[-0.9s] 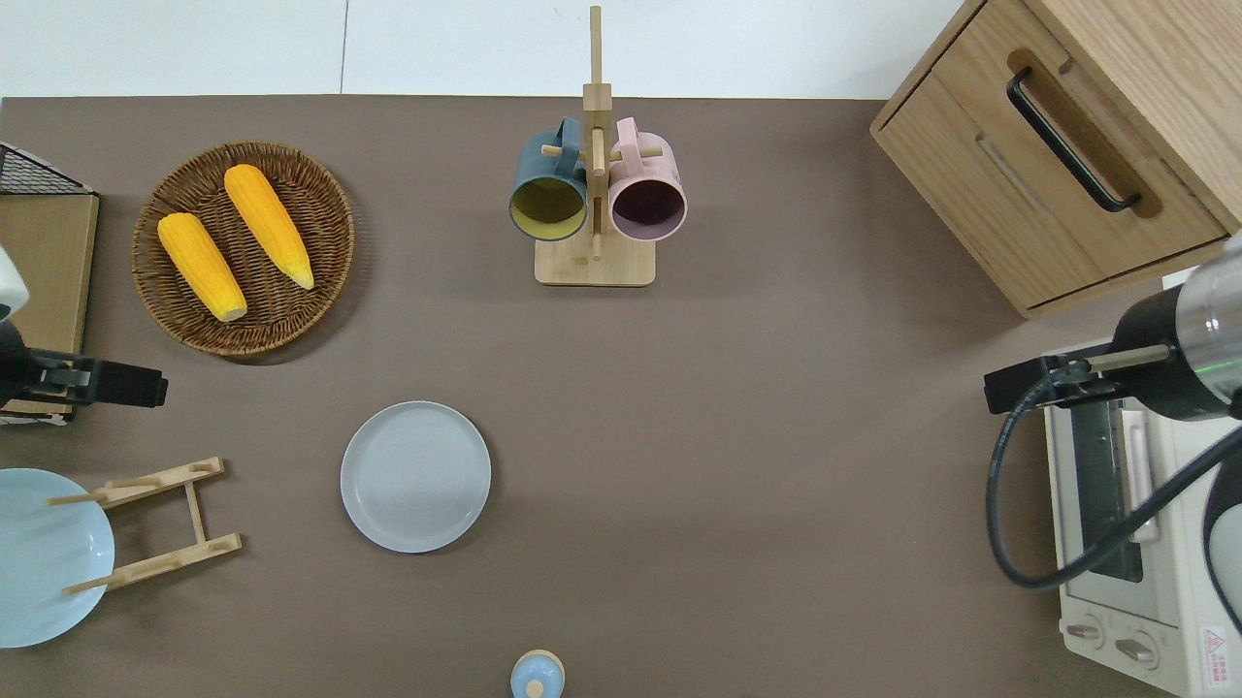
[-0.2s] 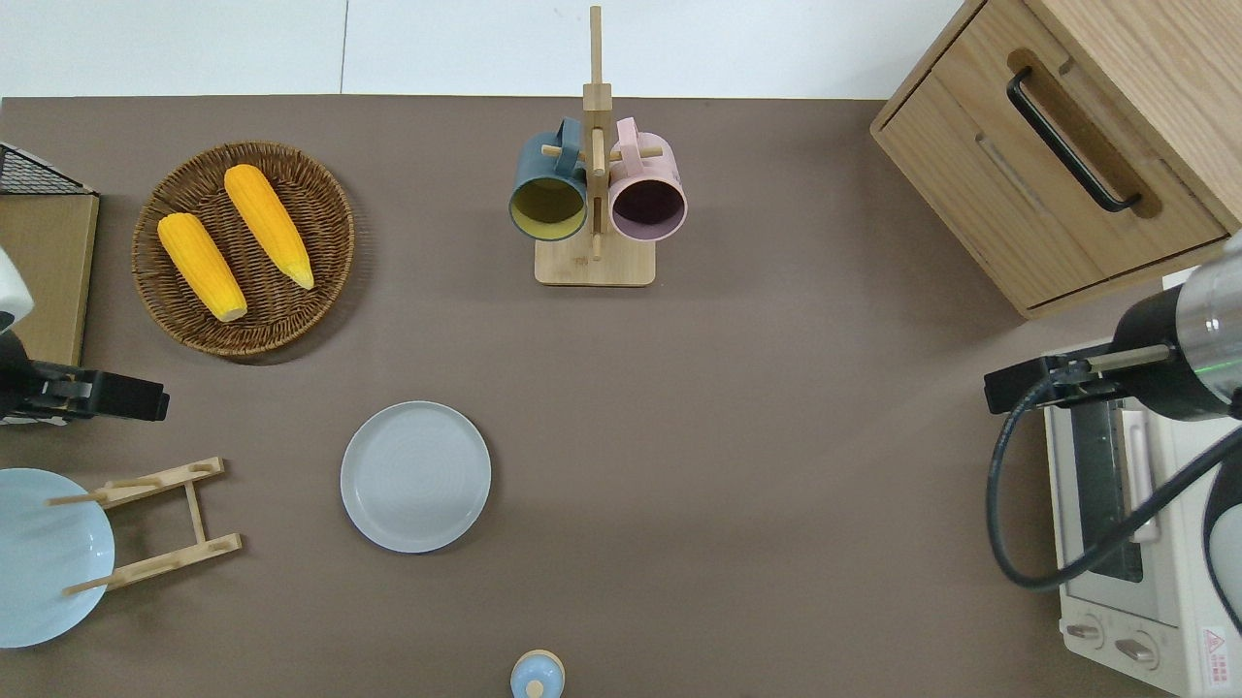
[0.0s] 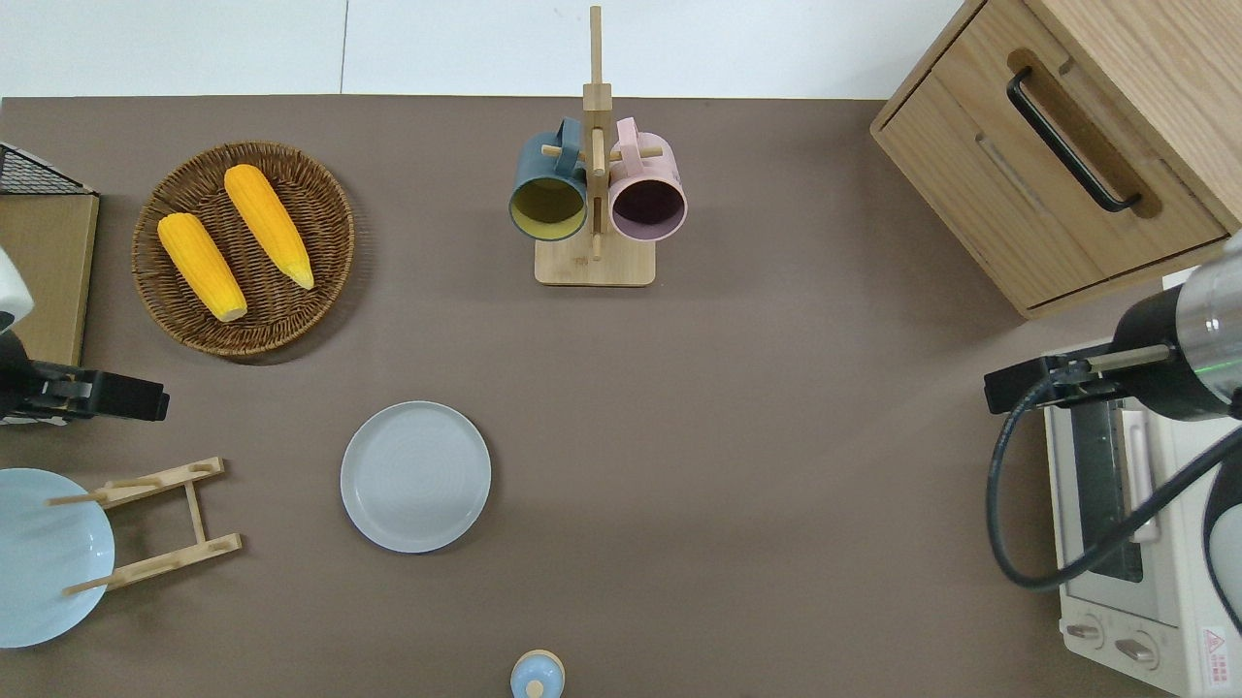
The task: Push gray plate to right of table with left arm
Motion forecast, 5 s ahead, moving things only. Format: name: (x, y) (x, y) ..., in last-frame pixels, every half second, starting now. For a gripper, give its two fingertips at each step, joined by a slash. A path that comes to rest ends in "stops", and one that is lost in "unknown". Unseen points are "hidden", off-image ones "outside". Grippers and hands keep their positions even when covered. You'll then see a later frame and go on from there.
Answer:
gray plate: (415, 477) (415, 477) (415, 477) (415, 477) (415, 477) (415, 477) (415, 477) (414, 477) (419, 477) (426, 477) (444, 477)
left gripper: (167, 397)/(165, 413) (178, 405)/(175, 420) (211, 410)/(208, 425) (280, 427)/(279, 443) (334, 450)/(334, 465) (360, 469)/(360, 483) (379, 482)/(379, 496) (387, 480)/(387, 495) (384, 476)/(384, 492) (384, 475)/(384, 491) (402, 476)/(402, 491)

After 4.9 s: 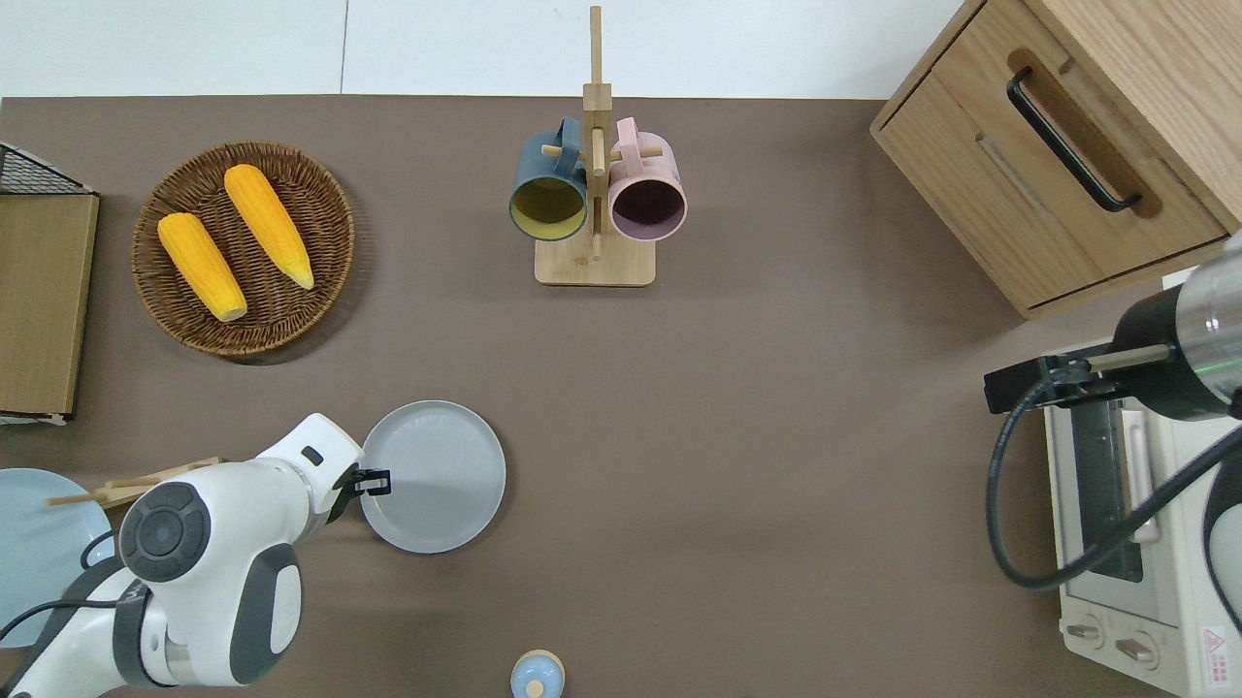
gray plate: (433, 477) (524, 480) (701, 475) (761, 464) (803, 467) (822, 460) stops
left gripper: (390, 475)/(390, 491) (488, 481)/(488, 496) (675, 481)/(679, 496) (743, 472)/(747, 487) (790, 475)/(794, 491) (808, 453)/(812, 467) (774, 432)/(778, 446) (709, 408)/(711, 423) (521, 385)/(522, 402) (384, 370)/(383, 387) (327, 359)/(326, 377)

